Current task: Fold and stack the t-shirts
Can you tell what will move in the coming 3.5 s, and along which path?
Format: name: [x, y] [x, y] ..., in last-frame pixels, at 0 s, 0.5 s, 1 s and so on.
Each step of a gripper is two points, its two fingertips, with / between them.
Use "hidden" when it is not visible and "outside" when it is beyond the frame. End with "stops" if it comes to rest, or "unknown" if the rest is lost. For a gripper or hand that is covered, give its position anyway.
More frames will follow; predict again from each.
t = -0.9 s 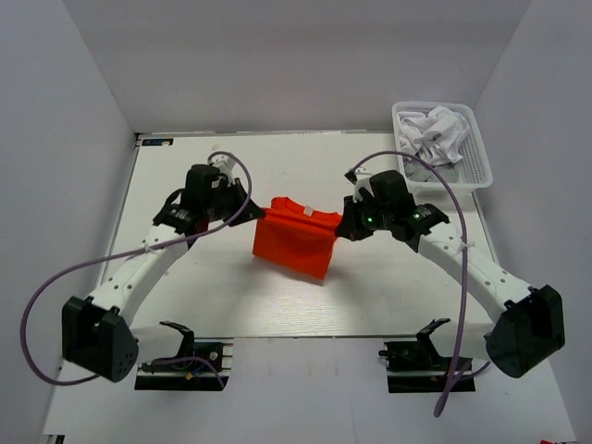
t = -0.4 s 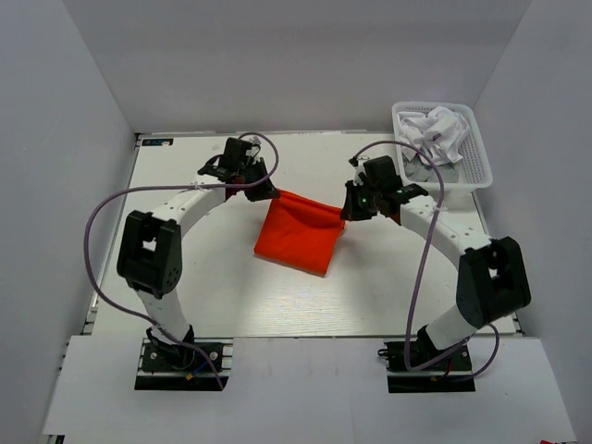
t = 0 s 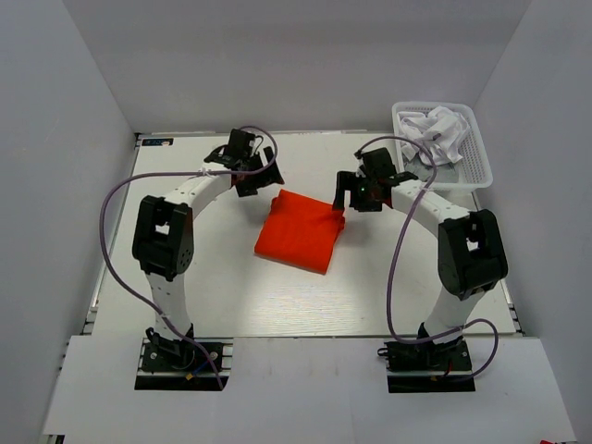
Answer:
red t-shirt: [300, 231] [300, 231] [300, 231] [298, 230] [266, 203] [227, 178] [204, 172] [181, 167]
robot's left gripper: [259, 192]/[283, 183] [243, 205]/[270, 198] [245, 212]/[272, 207] [275, 223]/[277, 223] [247, 192]/[247, 192] [176, 165]/[176, 165] [148, 159]/[148, 159] [121, 148]/[147, 142]

